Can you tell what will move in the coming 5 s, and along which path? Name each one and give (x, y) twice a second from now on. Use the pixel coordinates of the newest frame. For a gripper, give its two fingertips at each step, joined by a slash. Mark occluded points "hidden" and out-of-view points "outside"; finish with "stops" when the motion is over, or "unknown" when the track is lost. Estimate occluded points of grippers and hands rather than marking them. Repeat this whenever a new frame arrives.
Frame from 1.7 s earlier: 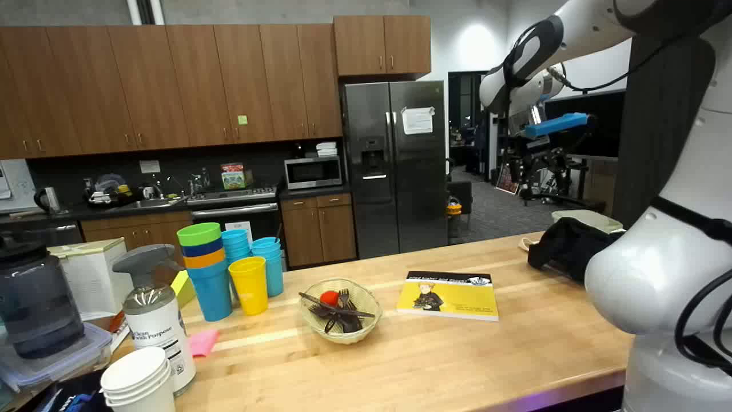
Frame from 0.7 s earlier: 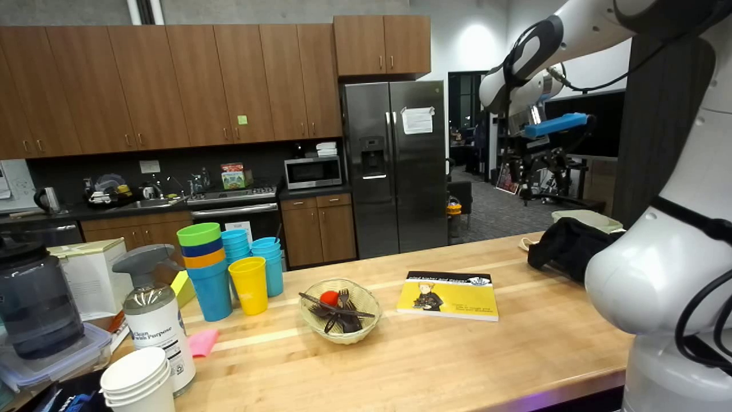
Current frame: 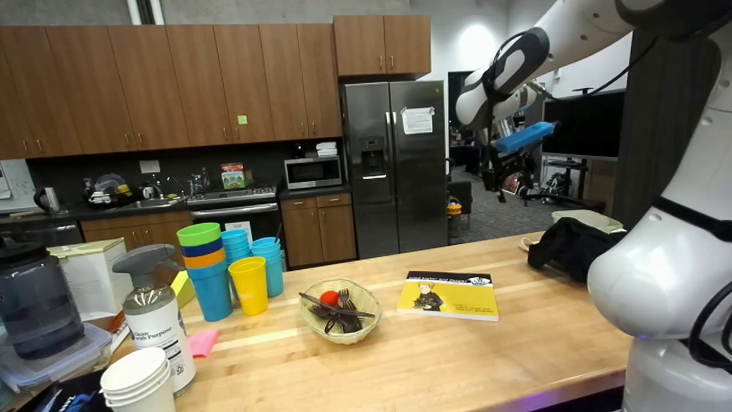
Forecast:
gripper: (530, 189)/(505, 202) (499, 183)/(480, 202) (479, 181)/(464, 204) (478, 180)/(464, 203) (478, 181)/(464, 203) (478, 181)/(465, 203) (478, 181)/(465, 203) (476, 181)/(462, 204) (441, 192)/(429, 215) (417, 216)/(405, 238) (403, 236)/(396, 259)

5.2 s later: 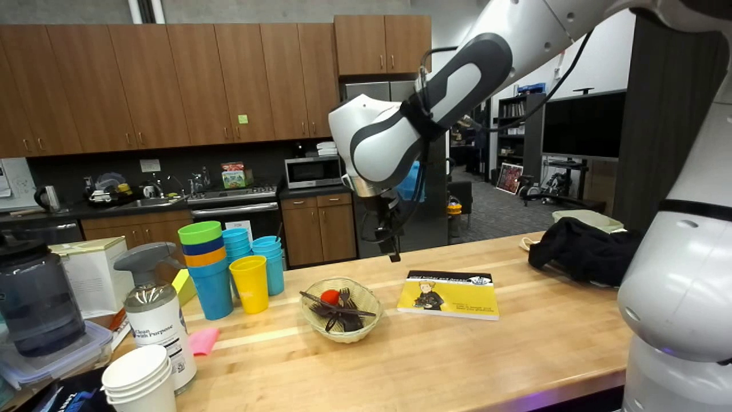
gripper: (400, 237)/(397, 261) (372, 226)/(375, 248) (368, 233)/(376, 252) (378, 241)/(389, 257) (377, 241)/(389, 256) (377, 241)/(389, 256) (377, 241)/(389, 256) (377, 241)/(389, 256) (376, 242)/(388, 258) (356, 258)/(371, 274) (347, 282)/(361, 298)

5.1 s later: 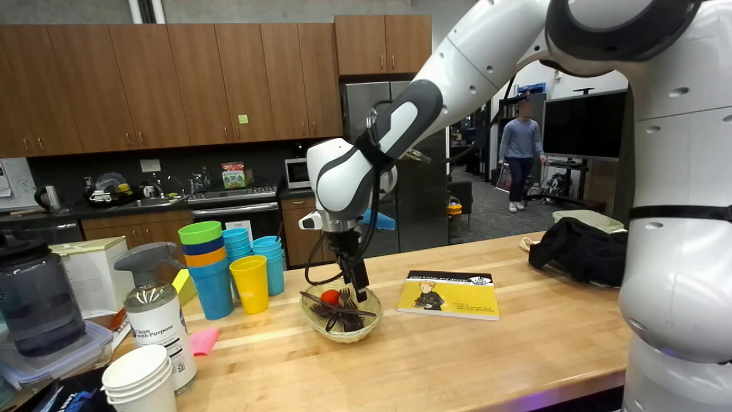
black plastic fork: (340, 311) (340, 311) (340, 311) (340, 311) (341, 311) (338, 306) (332, 286) (334, 269) (356, 257) (383, 245) (407, 236)
gripper: (349, 284)/(362, 300) (361, 291)/(365, 306) (357, 294)/(356, 309) (361, 301)/(356, 319) (364, 307)/(359, 318) (359, 306)/(358, 309) (355, 287)/(353, 291) (355, 267)/(354, 270) (377, 251)/(375, 254) (404, 236)/(402, 239) (429, 235)/(428, 238)

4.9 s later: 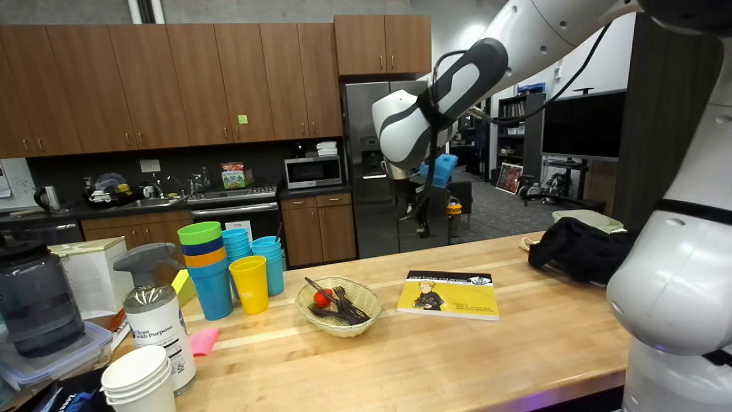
black plastic fork: (406, 236) (415, 237) (416, 237) (416, 237) (416, 237) (419, 239) (438, 247) (469, 262) (493, 266) (503, 249) (512, 243)
gripper: (426, 235)/(425, 238) (438, 234)/(437, 238) (439, 233)/(438, 237) (439, 234)/(438, 238) (439, 234)/(438, 238) (439, 235)/(438, 238) (456, 243)/(456, 247) (490, 259)/(490, 263) (514, 267)/(514, 270) (522, 252)/(520, 255) (529, 244)/(527, 247)

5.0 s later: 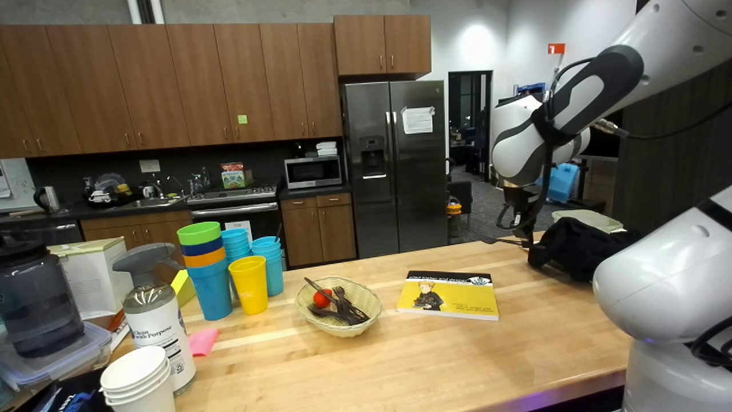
black plastic fork: (512, 243) (539, 254) (555, 267) (526, 281) (514, 298) (514, 296) (519, 291) (526, 293) (532, 294) stops
gripper: (529, 244)/(527, 247) (561, 250)/(561, 253) (589, 256)/(590, 259) (547, 275)/(548, 279) (536, 298)/(536, 302) (538, 295)/(537, 299) (543, 289)/(542, 293) (550, 294)/(549, 297) (557, 295)/(555, 298) stops

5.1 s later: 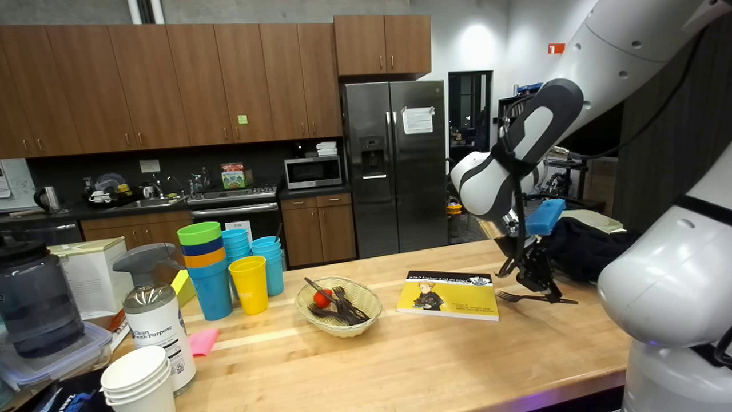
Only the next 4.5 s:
black plastic fork: (533, 299) (536, 305) (535, 308) (534, 307) (532, 307) (531, 305) (530, 304) (529, 299) (529, 299) (537, 316)
gripper: (558, 298)/(556, 301) (561, 303)/(560, 307) (562, 306)/(560, 310) (559, 305)/(558, 309) (557, 305)/(556, 309) (557, 305)/(556, 309) (556, 303)/(555, 307) (551, 292)/(550, 296) (549, 285)/(548, 290) (547, 285)/(546, 289)

